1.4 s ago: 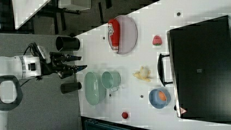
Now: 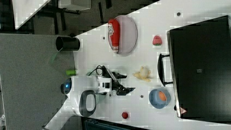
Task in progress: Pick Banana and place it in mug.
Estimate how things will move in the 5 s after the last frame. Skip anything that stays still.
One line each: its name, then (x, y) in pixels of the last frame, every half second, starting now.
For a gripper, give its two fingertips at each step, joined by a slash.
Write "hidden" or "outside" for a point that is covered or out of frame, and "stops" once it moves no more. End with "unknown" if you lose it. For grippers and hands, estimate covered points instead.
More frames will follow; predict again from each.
peeled toy banana: (143, 74) (143, 74) (142, 74) (127, 74) (113, 75) (98, 75) (88, 83) (85, 88) (98, 87) (108, 85) (109, 81)
black robot gripper: (127, 76)/(135, 89) (133, 75)/(141, 86) (137, 74)/(144, 84) (122, 75)/(128, 83) (107, 75)/(111, 81) (91, 75)/(95, 80) (82, 83)/(85, 87) (79, 88)/(82, 92) (93, 86)/(96, 90) (98, 83)/(102, 89) (89, 77)/(94, 88)

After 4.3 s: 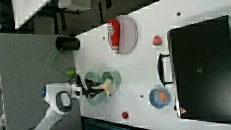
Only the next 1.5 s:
peeled toy banana: (107, 86) (109, 83) (110, 79) (110, 78)
black robot gripper: (102, 84)/(105, 89) (92, 79)/(97, 89) (83, 74)/(88, 88) (72, 74)/(81, 92)

